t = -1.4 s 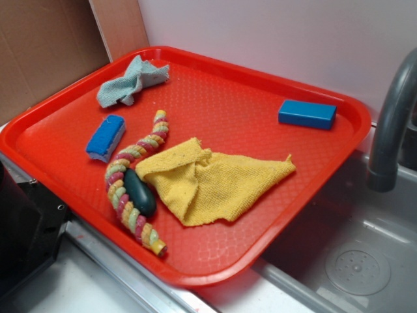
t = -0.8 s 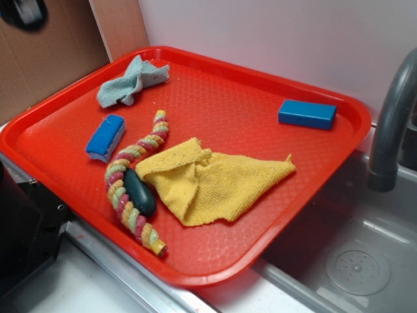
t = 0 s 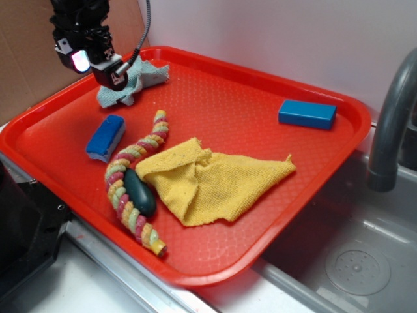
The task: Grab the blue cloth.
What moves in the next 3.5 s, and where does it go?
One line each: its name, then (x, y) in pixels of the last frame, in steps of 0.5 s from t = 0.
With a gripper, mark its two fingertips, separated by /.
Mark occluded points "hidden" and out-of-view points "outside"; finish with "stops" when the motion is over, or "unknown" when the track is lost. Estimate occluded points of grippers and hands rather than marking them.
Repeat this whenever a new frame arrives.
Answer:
light blue cloth: (132, 82) (132, 82) (132, 82) (135, 84) (134, 83) (131, 83) (112, 66) (68, 21)
robot's right gripper: (92, 73)/(121, 86) (92, 73)/(122, 86) (118, 81)/(146, 94) (125, 93)/(150, 106) (125, 95)/(139, 102) (124, 98)/(131, 102) (115, 94)/(123, 99) (83, 21)/(91, 23)

